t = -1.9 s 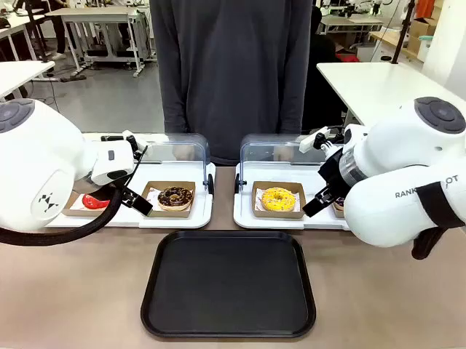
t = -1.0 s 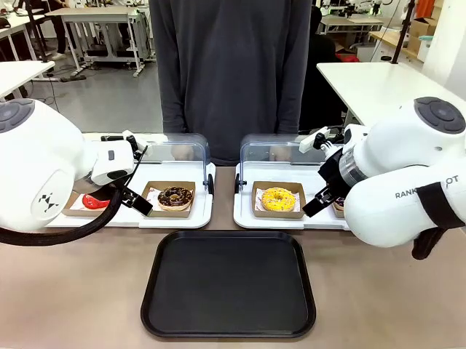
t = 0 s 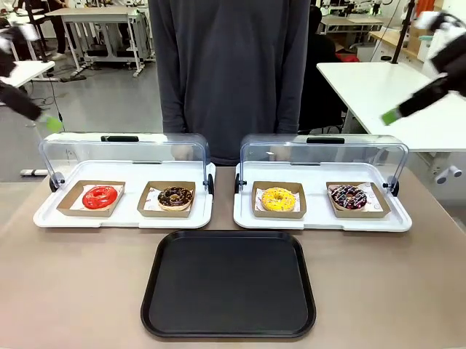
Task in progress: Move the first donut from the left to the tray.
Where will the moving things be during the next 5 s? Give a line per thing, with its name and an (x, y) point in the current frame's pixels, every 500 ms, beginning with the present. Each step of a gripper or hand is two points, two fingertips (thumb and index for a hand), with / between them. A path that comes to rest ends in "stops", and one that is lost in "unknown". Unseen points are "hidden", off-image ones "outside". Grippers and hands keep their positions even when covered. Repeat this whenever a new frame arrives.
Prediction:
human hand on the left: (189, 158)/(183, 164) (189, 158)/(183, 164) (189, 158)/(183, 164) (189, 158)/(183, 164) (189, 158)/(183, 164) (189, 158)/(183, 164) (189, 158)/(183, 164) (189, 158)/(183, 164) (181, 151)/(179, 160) (97, 101)/(97, 121) (97, 116)/(95, 138)

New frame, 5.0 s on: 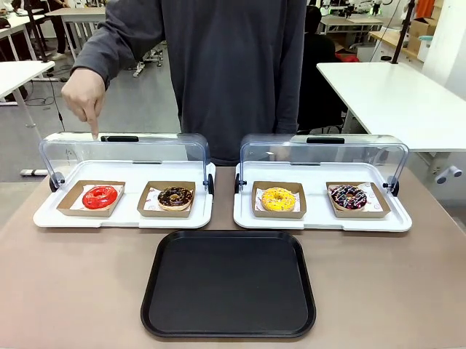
left gripper: outside outside outside outside outside (13, 184)/(36, 156) (42, 214)/(59, 182) (57, 217)/(71, 185) (56, 216)/(70, 184) (61, 217)/(75, 187) (64, 218)/(78, 188)
human hand on the right: (270, 159)/(276, 165) (262, 159)/(267, 165) (260, 159)/(265, 165) (263, 159)/(268, 165) (275, 159)/(280, 165) stops

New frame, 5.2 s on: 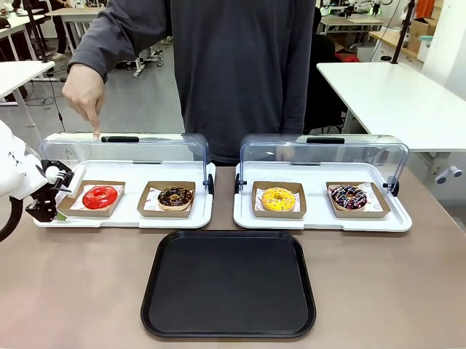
red glazed donut in cardboard box: (92, 198) (93, 197) (95, 196) (96, 194) (96, 194) (97, 179) (122, 181) (153, 188) (195, 217) (229, 250) (235, 270)
left gripper: (66, 218)/(79, 188) (68, 217)/(80, 190) (70, 215)/(80, 191) (72, 213)/(80, 192) (73, 212)/(80, 192) (73, 199)/(81, 178) (96, 202)/(103, 179) (125, 209)/(132, 185) (166, 241)/(172, 215) (200, 275)/(205, 247) (206, 297)/(210, 266)
human hand on the left: (98, 115)/(97, 138) (107, 115)/(106, 135) (122, 114)/(120, 131) (137, 114)/(135, 127) (179, 148)/(174, 157) (189, 157)/(183, 164) stops

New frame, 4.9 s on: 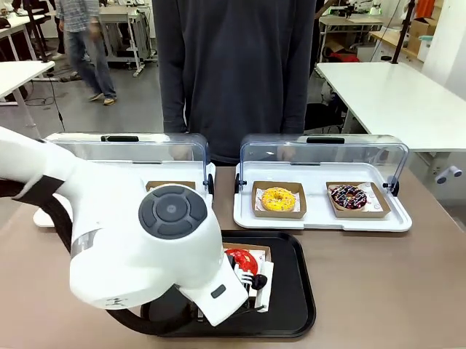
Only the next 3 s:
left gripper: (206, 296)/(210, 267) (205, 300)/(210, 263) (202, 304)/(208, 258) (201, 299)/(205, 252) (157, 275)/(165, 230) stops

